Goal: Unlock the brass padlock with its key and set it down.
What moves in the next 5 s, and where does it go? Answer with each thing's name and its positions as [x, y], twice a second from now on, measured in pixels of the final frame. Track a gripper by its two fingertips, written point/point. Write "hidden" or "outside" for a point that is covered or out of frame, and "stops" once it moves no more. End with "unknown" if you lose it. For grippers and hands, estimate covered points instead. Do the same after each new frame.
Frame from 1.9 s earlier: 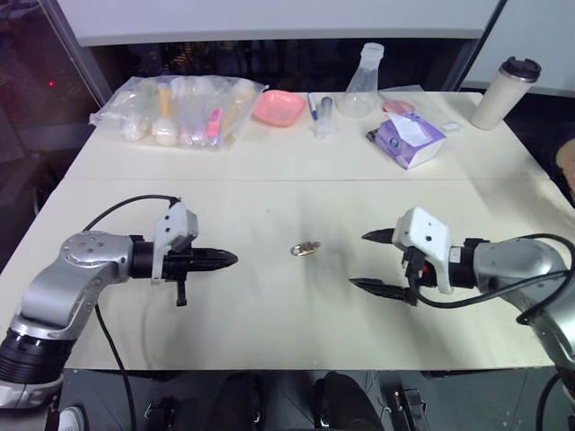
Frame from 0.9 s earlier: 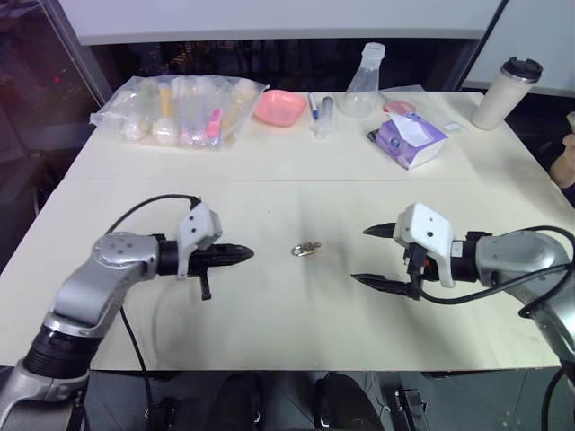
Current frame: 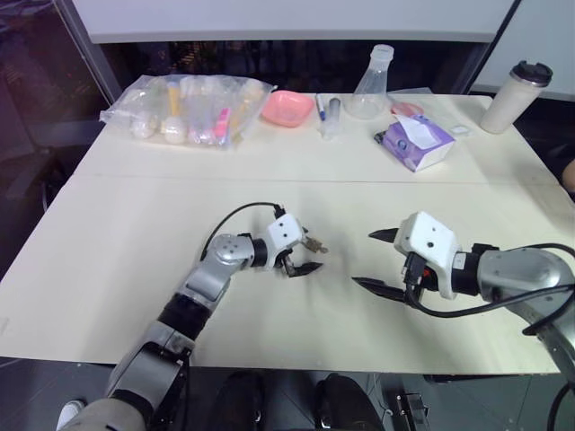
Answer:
brass padlock: [311, 243] [309, 243] [284, 247] [262, 240] [265, 228] [266, 225] [267, 224] [268, 223] [267, 228] stops
small silver key: [323, 250] [322, 249] [299, 249] [277, 239] [281, 228] [280, 222] [279, 219] [278, 215] [276, 220] [274, 219] [280, 223]
left gripper: [308, 232]/[323, 264] [311, 233]/[316, 260] [287, 240]/[290, 258] [265, 236]/[266, 247] [267, 223]/[268, 237] [268, 220]/[270, 234] [270, 219]/[271, 233] [270, 218]/[273, 233] [270, 224]/[272, 238] stops
right gripper: [368, 235]/[351, 277] [370, 233]/[352, 276] [356, 226]/[339, 269] [331, 208]/[317, 252] [295, 205]/[293, 239] [283, 212]/[284, 231] [281, 214]/[280, 231] [276, 210]/[278, 235] [271, 201]/[275, 223] [268, 203]/[273, 223] [276, 217]/[278, 224]

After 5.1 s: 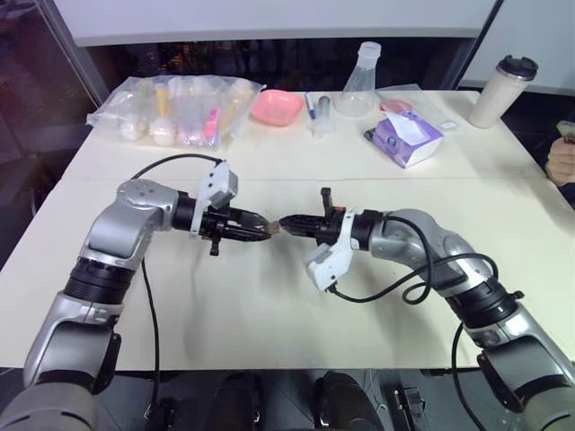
brass padlock: [269, 228] [271, 223] [278, 216] [271, 220] [265, 224] [266, 226] [267, 227] [269, 229] [272, 227] [276, 225] [271, 225]
small silver key: [282, 224] [286, 219] [293, 214] [286, 217] [279, 220] [280, 222] [281, 223] [282, 224] [287, 224] [292, 225] [286, 224]
left gripper: [270, 223]/[271, 236] [272, 217]/[274, 232] [280, 210]/[282, 224] [273, 215]/[275, 229] [267, 219]/[269, 233] [268, 220]/[269, 235] [268, 222]/[270, 236] [270, 224]/[271, 238] [273, 221]/[276, 235] [279, 219]/[279, 234] [273, 219]/[274, 234]
right gripper: [279, 221]/[279, 224] [282, 216]/[283, 219] [287, 233]/[287, 236] [284, 226]/[288, 236] [279, 212]/[290, 239] [279, 214]/[288, 233] [279, 217]/[285, 228] [279, 218]/[285, 225] [282, 220]/[285, 224] [288, 224]/[289, 226] [282, 214]/[286, 226]

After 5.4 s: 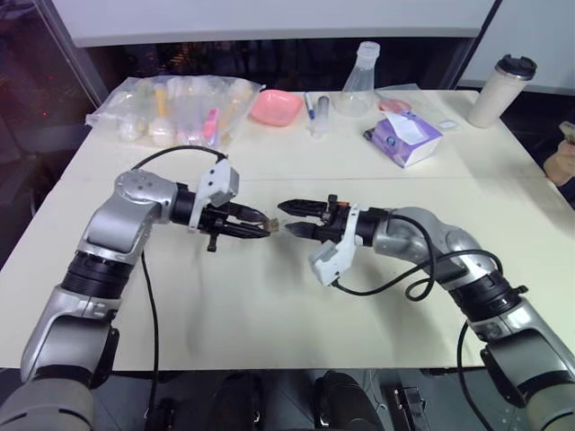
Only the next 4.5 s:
brass padlock: [267, 224] [273, 225] [273, 225] [272, 225] [272, 224] [272, 224] [272, 221] [279, 226] [286, 231] [290, 236]
small silver key: [282, 223] [288, 224] [289, 225] [289, 225] [288, 224] [288, 224] [287, 223] [295, 229] [302, 235] [306, 240]
left gripper: [269, 219]/[270, 233] [274, 218]/[276, 233] [276, 218]/[277, 233] [271, 210]/[270, 245] [258, 199]/[260, 223] [270, 219]/[270, 222] [267, 224]/[267, 226] [256, 224]/[256, 227] [246, 224]/[246, 227] [241, 225]/[241, 228]
right gripper: [277, 206]/[284, 225] [271, 211]/[279, 232] [270, 220]/[277, 232] [270, 220]/[277, 230] [271, 219]/[278, 229] [271, 218]/[278, 228] [270, 217]/[277, 227] [276, 218]/[282, 234] [281, 219]/[286, 240] [287, 214]/[292, 251]

